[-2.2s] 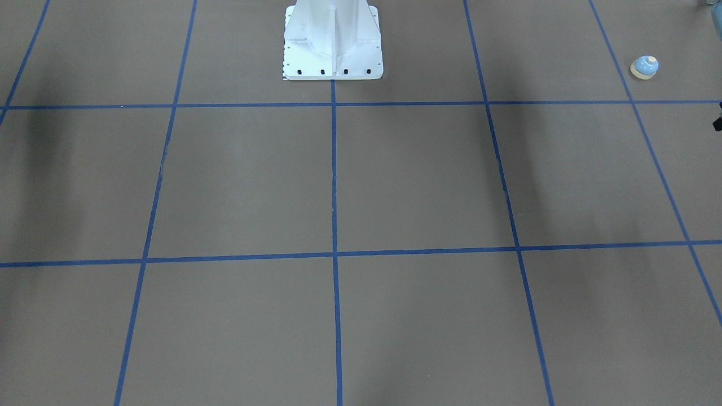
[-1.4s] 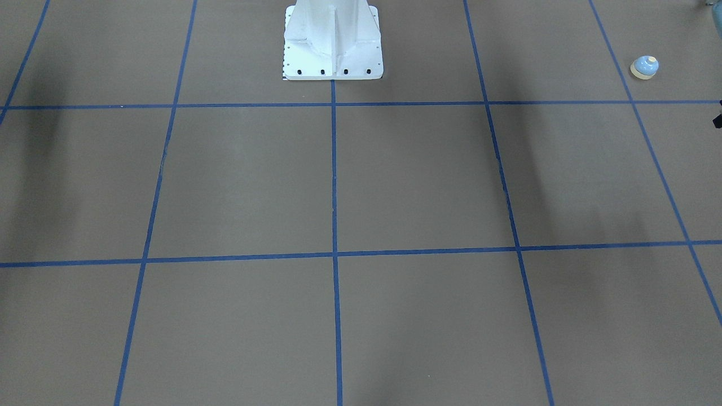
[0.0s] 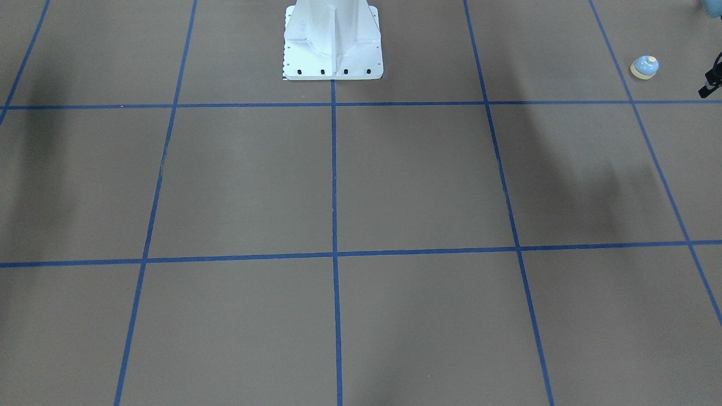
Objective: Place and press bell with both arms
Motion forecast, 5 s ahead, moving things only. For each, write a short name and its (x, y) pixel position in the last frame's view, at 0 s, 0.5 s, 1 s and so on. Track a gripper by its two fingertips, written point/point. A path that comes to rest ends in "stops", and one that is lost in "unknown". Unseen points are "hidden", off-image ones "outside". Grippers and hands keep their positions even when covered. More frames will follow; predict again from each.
robot's left gripper: outside/(702, 94) (714, 83)/(680, 82) (703, 70)/(670, 70) (693, 73)/(660, 72) (684, 74)/(652, 72) (670, 75)/(639, 72) (667, 75)/(636, 71) (662, 73)/(632, 69) (659, 71)/(629, 67) stops
robot's right gripper: outside outside outside outside (1, 159)/outside (8, 158)/outside (11, 158)/outside stops

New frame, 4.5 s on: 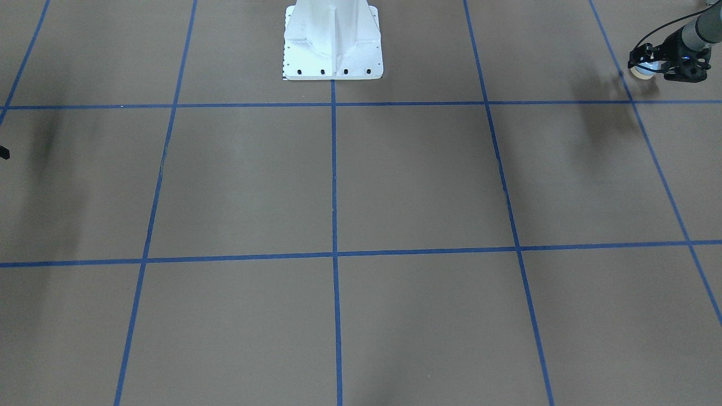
small blue bell: (644, 68) (644, 68) (644, 68) (643, 67) (639, 65) (630, 63) (619, 61) (604, 85) (588, 114) (543, 140) (477, 164)
robot's left gripper: (661, 68)/(631, 64) (661, 66)/(630, 63) (661, 65)/(630, 63) (658, 66)/(630, 64) (649, 65)/(627, 63) (636, 52)/(616, 48) (625, 60)/(605, 54) (615, 83)/(594, 76) (594, 120)/(573, 110) (572, 148)/(548, 139) (517, 175)/(490, 166)
robot's right gripper: (15, 158)/outside (17, 159)/outside (18, 159)/outside (18, 159)/outside (18, 158)/outside (18, 158)/outside (18, 158)/outside (18, 159)/outside (19, 160)/outside (21, 169)/outside (21, 174)/outside

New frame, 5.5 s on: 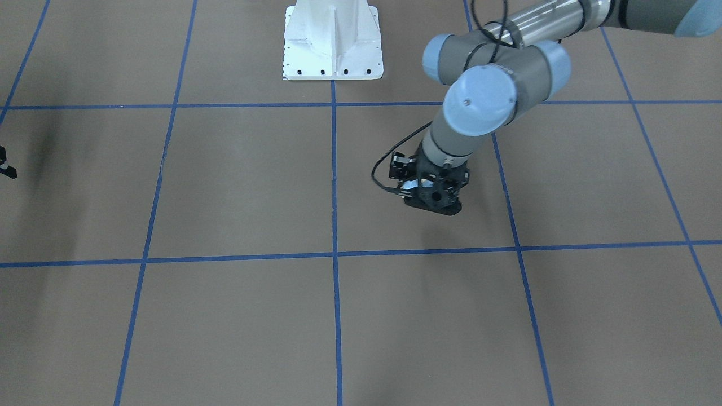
small blue bell: (414, 187) (366, 199) (333, 207) (334, 207) (334, 206) hidden hidden (334, 206) stops
robot's left gripper: (430, 192)/(401, 185) (356, 203)/(326, 201) (348, 204)/(320, 205) (348, 203)/(321, 203) (347, 202)/(320, 203) (351, 204)/(316, 205) (378, 208)/(336, 208) (461, 193)/(420, 190) (536, 187)/(495, 182) (561, 185)/(520, 180) (562, 185)/(521, 180)
robot's right gripper: (21, 176)/outside (21, 177)/outside (22, 177)/outside (22, 177)/outside (22, 177)/outside (22, 177)/outside (38, 185)/outside (144, 191)/(101, 204) (267, 176)/(239, 181) (321, 184)/(321, 184) (332, 194)/(332, 194)

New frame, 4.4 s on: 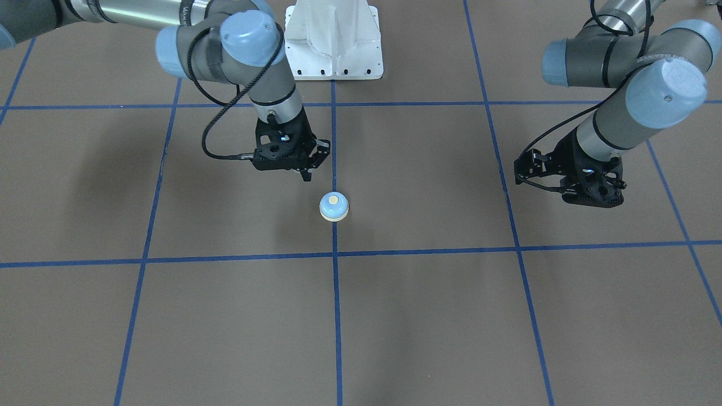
robot's left gripper: (559, 185)/(518, 180) (562, 185)/(521, 180) (562, 185)/(521, 180) (562, 185)/(521, 180) (562, 185)/(521, 180) (562, 185)/(521, 180) (569, 187)/(527, 181) (631, 188)/(588, 179) outside/(685, 169) outside outside
robot's right gripper: (310, 179)/(306, 179) (331, 192)/(331, 192) (331, 198)/(331, 198) (330, 201)/(330, 201) (337, 202)/(337, 202) (341, 202)/(341, 202) (281, 198)/(281, 198) (152, 199)/(149, 199) (20, 184)/outside outside outside

